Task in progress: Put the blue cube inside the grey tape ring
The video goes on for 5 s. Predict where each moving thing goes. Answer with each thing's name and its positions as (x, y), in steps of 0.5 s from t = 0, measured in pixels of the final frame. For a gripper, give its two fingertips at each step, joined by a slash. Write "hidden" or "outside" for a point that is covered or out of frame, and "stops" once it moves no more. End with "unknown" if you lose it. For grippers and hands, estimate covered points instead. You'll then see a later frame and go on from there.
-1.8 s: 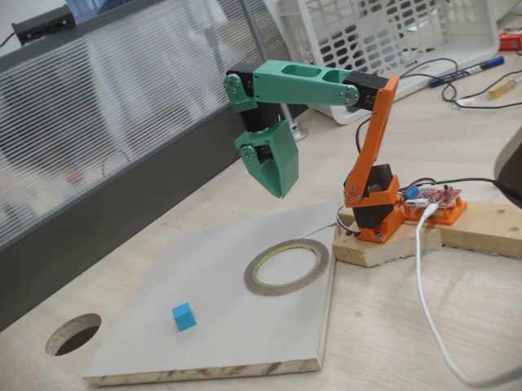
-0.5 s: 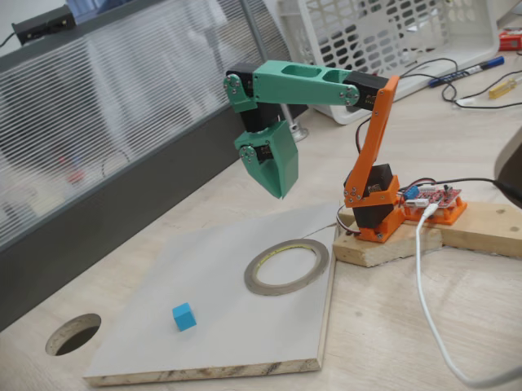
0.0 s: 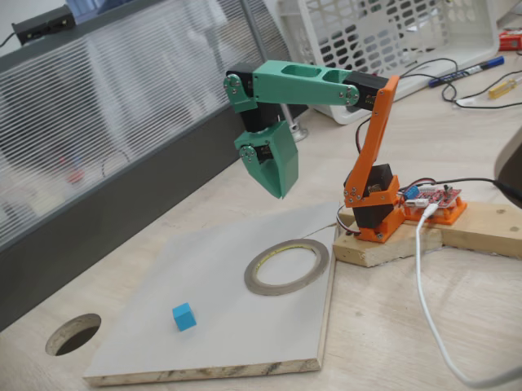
gripper: (293, 205)/(294, 203) (290, 212)/(291, 210) (295, 229)/(295, 227) (286, 244)/(285, 242) (226, 281)/(226, 279) (204, 293)/(204, 291) (205, 295)/(207, 283) (199, 283)/(207, 244) (218, 308)/(222, 263) (220, 310)/(224, 265) (210, 328)/(214, 299)

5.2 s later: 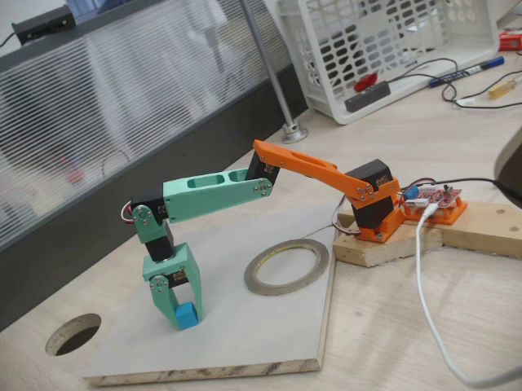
blue cube: (186, 315) (182, 296) (182, 296) (200, 257) (206, 234) (246, 211) (269, 210) (276, 213) (277, 234) (277, 268) (277, 268)
gripper: (199, 336)/(202, 320) (195, 336)/(196, 331) (201, 336)/(202, 331) (216, 295)/(217, 291) (220, 258)/(223, 254) (267, 242)/(270, 238) (296, 240)/(298, 236) (299, 250)/(300, 245) (299, 248)/(304, 231) (297, 244)/(306, 217) (298, 245)/(306, 221)

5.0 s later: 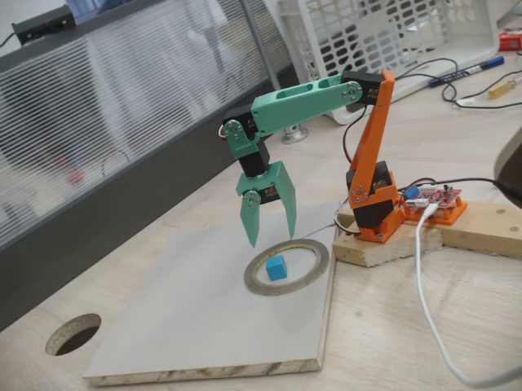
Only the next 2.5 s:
gripper: (298, 245)/(306, 221) (268, 211)/(269, 210) (278, 209)/(279, 208) stops

